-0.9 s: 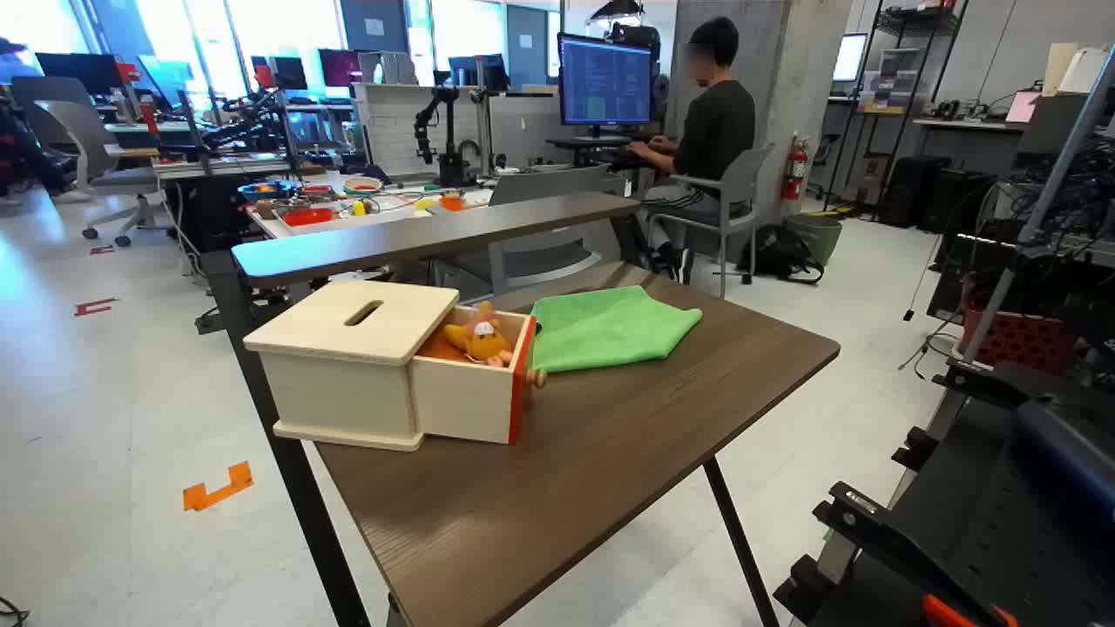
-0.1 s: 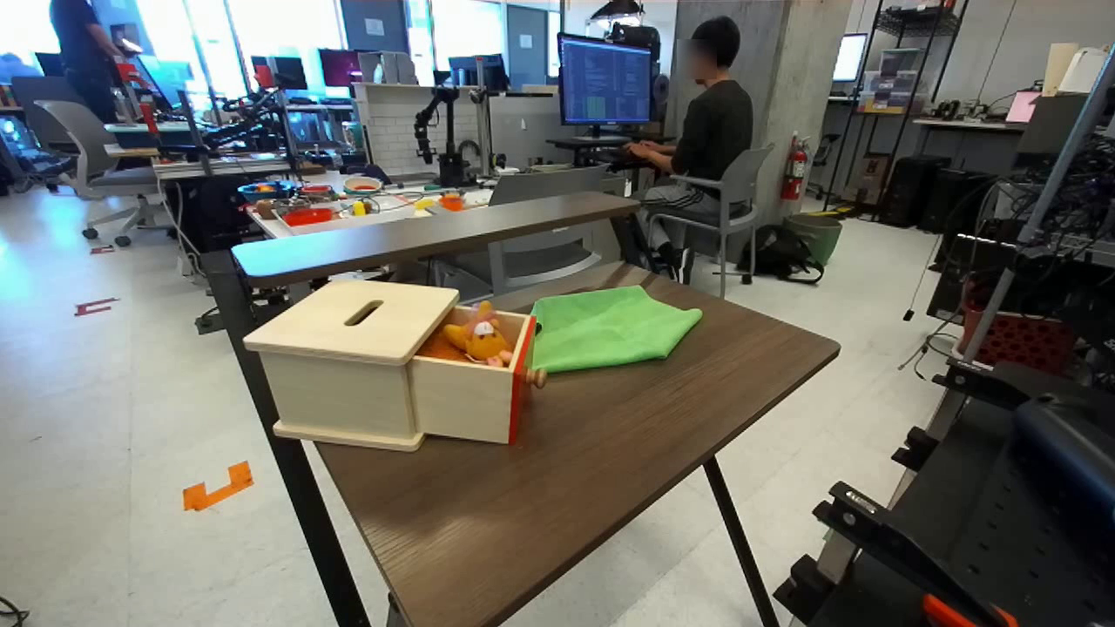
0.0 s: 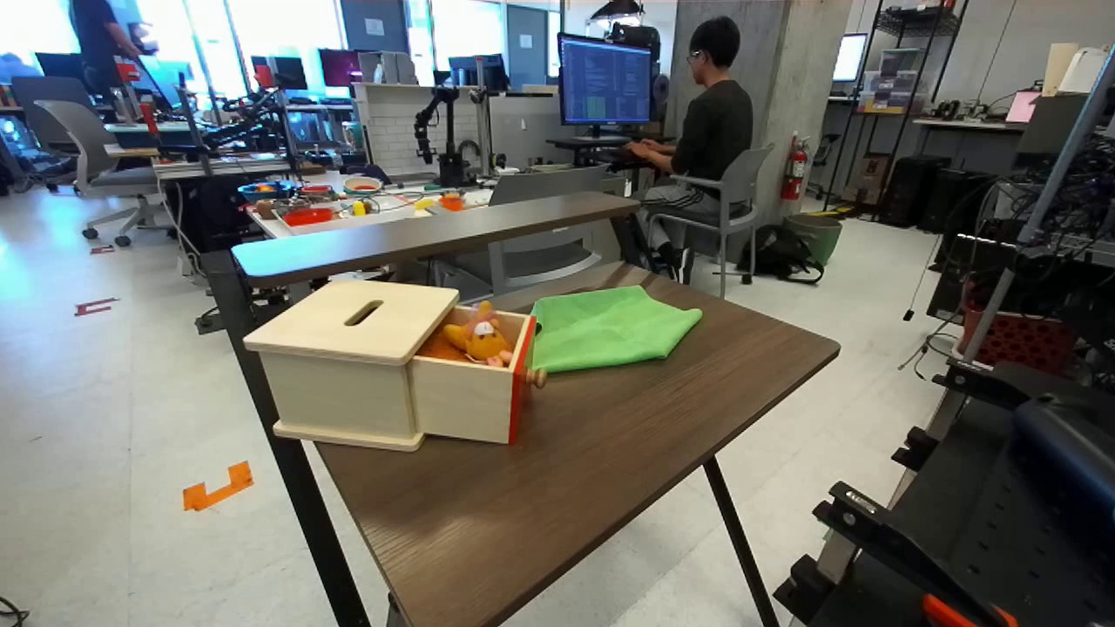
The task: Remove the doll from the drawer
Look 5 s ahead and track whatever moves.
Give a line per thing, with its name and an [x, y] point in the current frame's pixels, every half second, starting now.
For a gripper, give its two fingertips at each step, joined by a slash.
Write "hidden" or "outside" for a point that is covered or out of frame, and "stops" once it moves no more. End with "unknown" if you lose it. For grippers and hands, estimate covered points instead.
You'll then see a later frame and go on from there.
gripper: outside outside outside outside outside [1035, 11]/outside [850, 154]/[801, 159] [670, 224]/[603, 233] [566, 276]/[492, 287] [522, 298]/[447, 311] [506, 315]/[432, 329]

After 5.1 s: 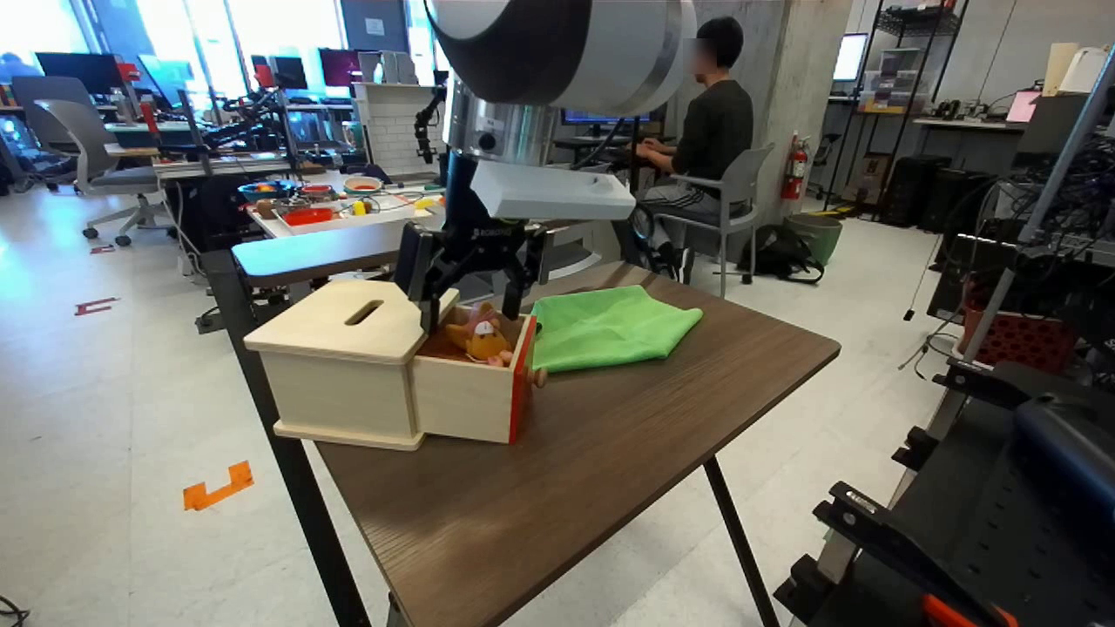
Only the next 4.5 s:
orange plush doll: [481, 340] [478, 341] [488, 344] [488, 338] [506, 300] [628, 280] [723, 320] [734, 339] [745, 359] [754, 374]
gripper: [507, 317]/[433, 330] [495, 319]/[439, 329] [496, 337]/[484, 339] [496, 332]/[490, 333] [503, 285]/[498, 286] [639, 265]/[635, 265] [728, 312]/[723, 313] [751, 346]/[747, 347] [753, 367]/[747, 368] [756, 346]/[718, 352]

